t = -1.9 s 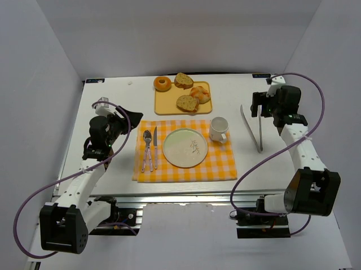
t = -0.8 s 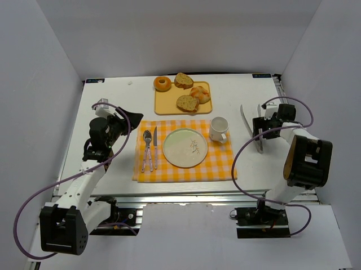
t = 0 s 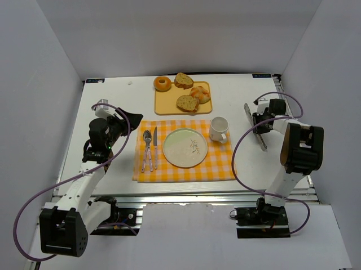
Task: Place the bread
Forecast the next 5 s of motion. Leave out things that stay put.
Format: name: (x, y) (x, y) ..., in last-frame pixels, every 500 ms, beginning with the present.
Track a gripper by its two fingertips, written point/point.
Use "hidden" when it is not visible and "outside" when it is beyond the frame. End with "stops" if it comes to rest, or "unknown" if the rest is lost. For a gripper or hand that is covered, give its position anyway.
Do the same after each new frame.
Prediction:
metal tongs: (256, 127) (234, 94) (204, 95) (182, 99) (181, 97) (180, 98) (179, 99) (179, 100) (178, 100) (178, 101) (179, 103)
robot's right gripper: (254, 131)/(257, 130) (241, 104)/(247, 100) (200, 90)/(204, 85) (182, 102)/(185, 95) (180, 96)/(183, 89) (180, 97)/(182, 89) (180, 100)/(182, 92) (179, 100)/(182, 92) (180, 98)/(181, 92) (180, 97)/(181, 94) (183, 102)/(183, 100)

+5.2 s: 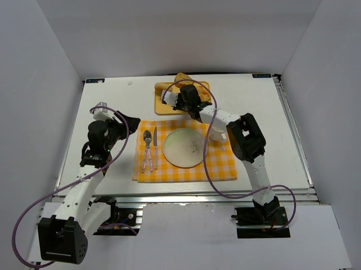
metal tongs: (180, 104) (183, 106) (183, 108) (181, 111) (179, 112) (180, 110) (181, 108) (185, 112) (195, 133) (205, 152) (210, 143)
orange bagel: (163, 89) (163, 97) (164, 97) (165, 97) (165, 97) (165, 97) (165, 96) (167, 102) (174, 128) (185, 149) (185, 150)
robot's left gripper: (130, 123)/(139, 118) (130, 123)/(139, 118) (129, 123)/(139, 118) (128, 123)/(138, 118) (128, 125)/(138, 119) (128, 125)/(138, 119) (128, 124)/(137, 119) (128, 124)/(137, 119) (129, 121)/(138, 116) (134, 121)/(142, 117) (137, 118)/(142, 115)
robot's right gripper: (183, 101)/(184, 99) (186, 102)/(187, 100) (183, 106)/(185, 101) (182, 111)/(185, 103) (182, 112)/(184, 104) (182, 110)/(184, 102) (183, 108)/(184, 105) (186, 108)/(187, 104) (207, 141)/(207, 137) (212, 156)/(213, 148) (211, 149)/(212, 142)

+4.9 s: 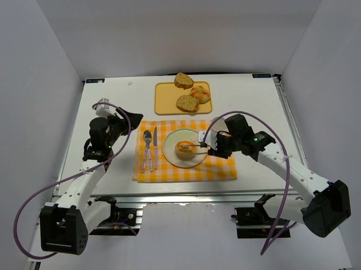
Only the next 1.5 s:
metal tongs: (207, 150) (226, 119) (261, 120) (256, 130)
robot's left gripper: (134, 119)/(142, 114) (148, 115)/(151, 114) (151, 116)/(156, 113) (148, 116)/(155, 112)
robot's right gripper: (212, 154)/(212, 145) (226, 119)/(228, 116) (257, 124)/(262, 124) (253, 133)/(267, 134)

